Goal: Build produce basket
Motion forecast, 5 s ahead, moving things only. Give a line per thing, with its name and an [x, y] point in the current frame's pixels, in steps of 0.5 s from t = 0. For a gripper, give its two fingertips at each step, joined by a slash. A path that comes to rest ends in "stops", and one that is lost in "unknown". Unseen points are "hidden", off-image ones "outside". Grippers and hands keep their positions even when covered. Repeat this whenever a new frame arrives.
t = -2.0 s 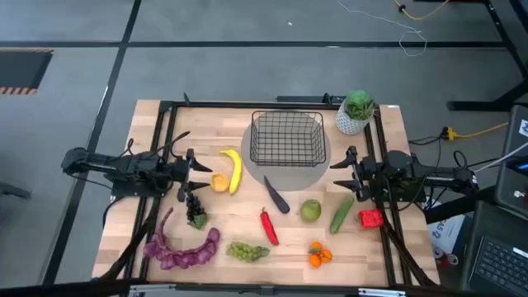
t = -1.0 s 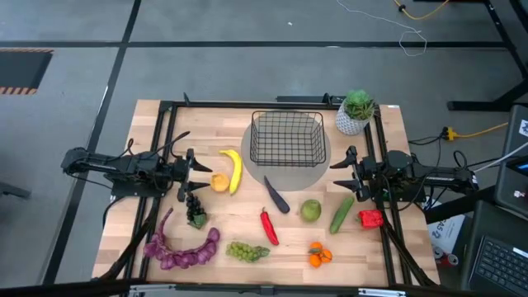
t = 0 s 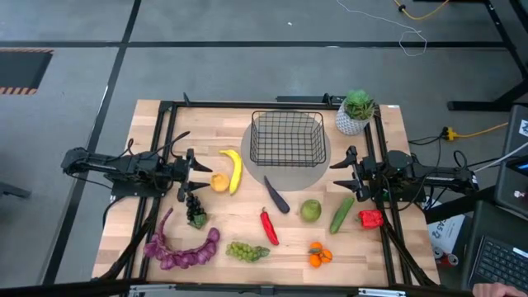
robot's left gripper: [213, 172]/[211, 184] [213, 172]/[211, 184] [213, 172]/[211, 184] [213, 172]/[211, 184] [213, 172]/[211, 184] [213, 172]/[211, 184] [213, 172]/[211, 184] [213, 172]/[211, 184] [213, 172]/[211, 184] [213, 172]/[211, 184] [209, 158]/[207, 170]

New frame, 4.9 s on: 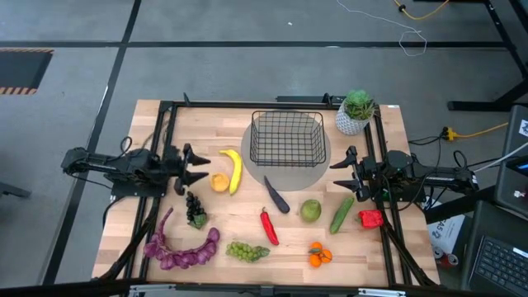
robot's left gripper: [210, 160]/[209, 172] [208, 160]/[206, 173] [211, 161]/[209, 174] [211, 161]/[209, 174] [211, 160]/[209, 173] [205, 152]/[204, 166] [220, 164]/[222, 175] [218, 168]/[220, 179] [216, 170]/[219, 181] [216, 171]/[220, 180] [217, 172]/[218, 175]
robot's right gripper: [334, 182]/[330, 168] [334, 181]/[331, 168] [346, 168]/[341, 156] [330, 157]/[333, 146] [333, 176]/[337, 165] [341, 186]/[346, 176] [344, 189]/[349, 179] stops

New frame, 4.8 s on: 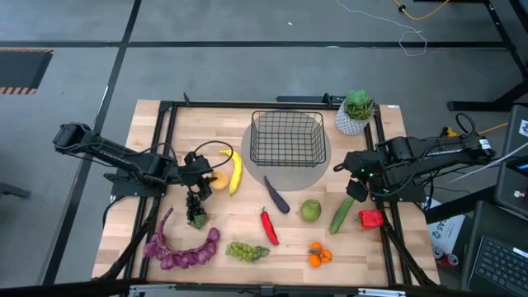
yellow pear: [219, 181] [225, 172] [243, 159] [264, 143] [281, 132] [281, 134] [283, 129] [281, 132] [282, 137] [282, 142] [267, 146]
robot's left gripper: [215, 172]/[218, 178] [221, 167]/[221, 169] [232, 138]/[233, 139] [259, 127]/[259, 128] [272, 132]/[272, 132] [275, 139]/[275, 139] [270, 124]/[270, 124] [271, 129]/[272, 130] [273, 137]/[274, 139] stops

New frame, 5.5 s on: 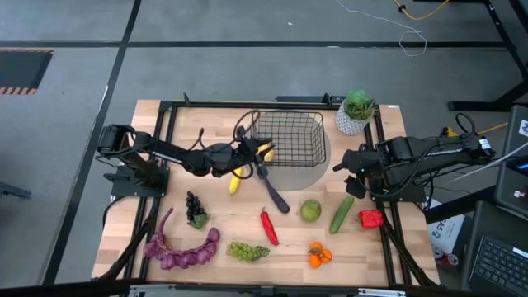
robot's left gripper: [272, 141]/[275, 145] [274, 153]/[275, 157] [247, 162]/[248, 167] [248, 169]/[248, 173] [244, 196]/[244, 200] [246, 180]/[246, 184] [241, 185]/[243, 188] [239, 175]/[243, 178] [235, 175]/[242, 181] stops

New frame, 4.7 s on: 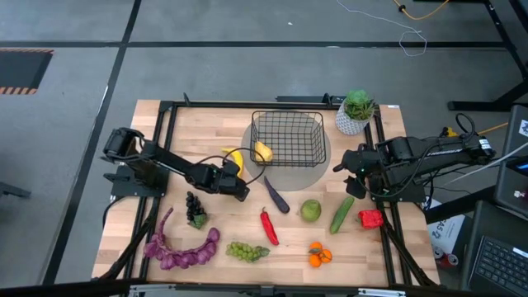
yellow banana: [237, 168] [239, 167] [241, 164] [255, 146] [270, 129] [280, 121] [284, 129] [287, 137] [297, 145] [294, 151] [292, 153]
robot's left gripper: [233, 178]/[241, 183] [235, 179]/[241, 183] [237, 176]/[240, 179] [232, 145]/[236, 147] [264, 128]/[267, 132] [276, 136]/[278, 142] [284, 138]/[287, 144] [284, 138]/[287, 146] [283, 136]/[288, 148] [283, 140]/[288, 150] [266, 167]/[269, 180]

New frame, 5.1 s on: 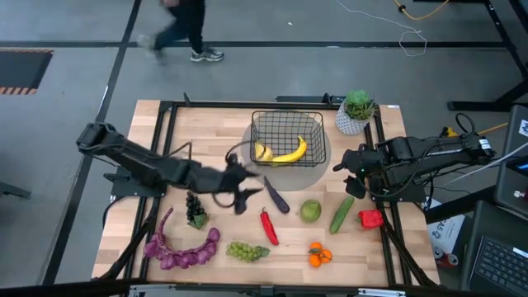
dark grape bunch: [196, 210] hidden hidden hidden hidden hidden hidden hidden [193, 202] [204, 189] [215, 175]
robot's left gripper: [258, 179]/[261, 191] [222, 209]/[227, 218] [190, 209]/[201, 212] [191, 210]/[201, 212] [191, 215]/[202, 218] [189, 216]/[200, 218] [189, 215]/[200, 218] [194, 204]/[205, 206] [198, 206]/[205, 207] [205, 201]/[206, 201] [228, 172]/[228, 173]

